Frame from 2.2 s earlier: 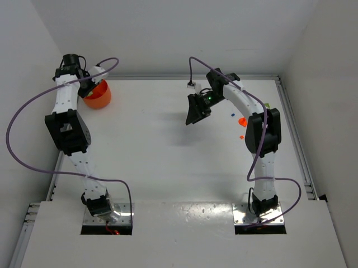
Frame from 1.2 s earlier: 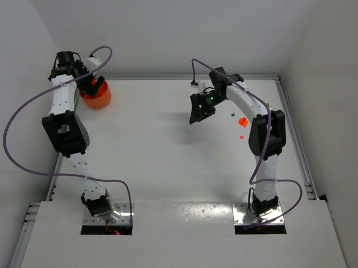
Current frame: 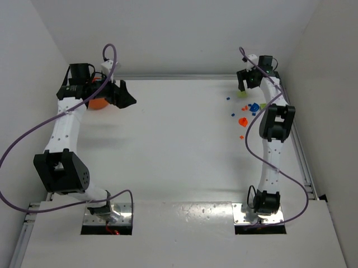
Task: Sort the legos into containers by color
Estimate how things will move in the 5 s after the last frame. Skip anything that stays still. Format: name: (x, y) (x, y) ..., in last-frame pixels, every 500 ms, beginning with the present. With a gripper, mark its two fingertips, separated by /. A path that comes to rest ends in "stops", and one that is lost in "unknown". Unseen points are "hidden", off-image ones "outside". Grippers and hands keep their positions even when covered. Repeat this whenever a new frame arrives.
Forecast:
lime green lego brick: (242, 94) (242, 94) (242, 94) (242, 94) (240, 101) (225, 92) (203, 96) (184, 104) (180, 105) (180, 104) (172, 109)
robot's left gripper: (124, 92)/(136, 101) (124, 94)/(136, 102) (125, 94)/(137, 102) (125, 94)/(137, 102) (126, 99)/(138, 106) (138, 111)/(147, 124) (160, 111)/(169, 125) (170, 103)/(179, 115) (173, 101)/(181, 110) (176, 102)/(180, 106) (172, 106)/(176, 110)
robot's right gripper: (240, 87)/(253, 83) (236, 93)/(248, 91) (236, 94)/(247, 93) (241, 95)/(248, 94) (239, 100)/(244, 98) (224, 89)/(228, 89) (194, 103)/(197, 105) (181, 103)/(183, 105) (178, 103)/(180, 106) (175, 102)/(178, 105) (182, 94)/(186, 98)

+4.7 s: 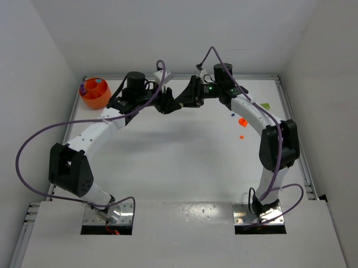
lime green lego brick: (180, 104) (160, 110) (119, 100) (99, 96) (91, 90) (93, 94) (88, 97) (88, 97) hidden hidden hidden
robot's left gripper: (176, 101)/(180, 106) (158, 109)/(163, 113) (100, 94)/(106, 94) (95, 95)/(101, 94) (88, 88)/(94, 87) (89, 93)/(95, 92) (86, 92)/(98, 90) (85, 77)/(104, 78) (98, 75)/(118, 83) (102, 84)/(121, 91) (103, 86)/(122, 92)
robot's right gripper: (175, 102)/(178, 105) (203, 75)/(207, 80) (216, 86)/(225, 88) (217, 87)/(226, 89) (216, 87)/(225, 88) (216, 87)/(225, 89) (216, 87)/(226, 89) (230, 94)/(241, 95) (259, 92)/(271, 91) (263, 105)/(273, 104) (263, 107)/(277, 106)

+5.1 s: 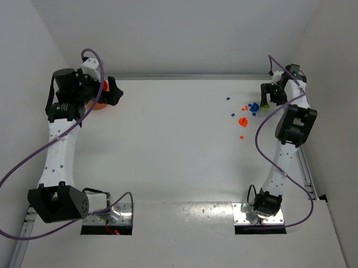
lime green square lego brick: (265, 106) (265, 107) (266, 107) (228, 102) (191, 98) (176, 104) (174, 106) (163, 106) (143, 106) hidden (93, 94)
robot's left gripper: (103, 86)/(122, 92) (104, 87)/(123, 92) (104, 87)/(122, 92) (122, 101)/(136, 110) (152, 100)/(162, 113) (164, 101)/(174, 114) (168, 100)/(175, 107) (169, 101)/(174, 106) (134, 99)/(140, 102) (98, 90)/(105, 90) (89, 91)/(95, 89)
robot's right gripper: (262, 106)/(277, 105) (260, 108)/(274, 107) (263, 107)/(270, 107) (243, 92)/(249, 92) (190, 98)/(192, 100) (175, 102)/(177, 105) (171, 105)/(173, 108) (171, 103)/(174, 107) (207, 79)/(213, 82) (213, 95)/(228, 96) (213, 96)/(228, 96)

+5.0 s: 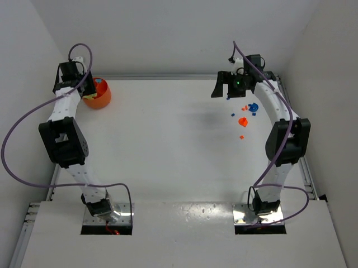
blue arch-shaped lego: (254, 107) (254, 107) (254, 107) (254, 107) (254, 107) (254, 107) (254, 107) (254, 107) (254, 107) (241, 108) (228, 108)
robot's left gripper: (89, 91)/(95, 89) (90, 92)/(96, 91) (89, 93)/(96, 91) (87, 91)/(97, 89) (84, 83)/(101, 79) (101, 94)/(119, 99) (110, 100)/(125, 105) (111, 101)/(125, 106) (111, 101)/(126, 106) (112, 102)/(126, 106) (115, 101)/(128, 107)
robot's right gripper: (213, 96)/(228, 96) (213, 96)/(228, 97) (213, 97)/(228, 97) (213, 98)/(227, 98) (218, 104)/(234, 103) (235, 111)/(248, 107) (250, 100)/(257, 100) (258, 104)/(263, 106) (256, 108)/(260, 111) (255, 109)/(255, 109) (251, 114)/(251, 114)

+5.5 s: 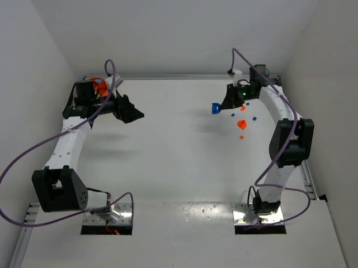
blue arch-shaped lego: (216, 108) (196, 119) (183, 126) (177, 130) (177, 131) (177, 130) (174, 130) (141, 107) (108, 87) (102, 85) (101, 86)
robot's left gripper: (135, 106)/(144, 114) (163, 116)/(166, 121) (173, 121)/(174, 123) (174, 123)/(175, 125) (173, 124)/(175, 125) (173, 127)/(174, 128) (173, 128)/(173, 129) (130, 91)/(131, 91) (103, 86)/(105, 86) (94, 81)/(97, 81) (97, 84)/(100, 84)
robot's right gripper: (221, 108)/(221, 108) (198, 118)/(198, 118) (184, 124)/(184, 124) (181, 126)/(181, 126) (180, 127)/(180, 127) (181, 126)/(181, 126) (179, 125)/(183, 118) (181, 114)/(187, 107) (183, 113)/(189, 107) (182, 114)/(189, 108) (182, 116)/(189, 110)

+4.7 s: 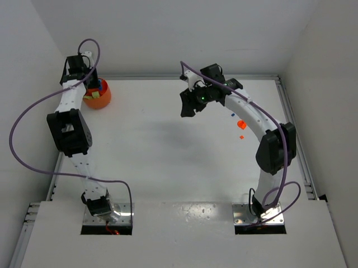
tiny blue lego: hidden hidden hidden hidden (228, 98) (228, 98) (228, 98) (228, 98) (228, 98) (221, 100) (211, 99)
robot's left gripper: (96, 84)/(99, 84) (99, 83)/(101, 82) (95, 84)/(105, 83) (101, 67)/(113, 67) (124, 79)/(136, 83) (125, 80)/(136, 85) (125, 80)/(137, 85) (125, 82)/(137, 86) (126, 82)/(138, 86) (127, 92)/(141, 96) (153, 112)/(162, 121)
robot's right gripper: (182, 114)/(189, 109) (182, 116)/(189, 110) (182, 116)/(189, 110) (207, 107)/(214, 104) (221, 96)/(235, 92) (223, 102)/(232, 100) (225, 100)/(234, 98) (227, 98)/(232, 97) (228, 98)/(229, 97) (225, 106)/(226, 106) (198, 98)/(199, 98)

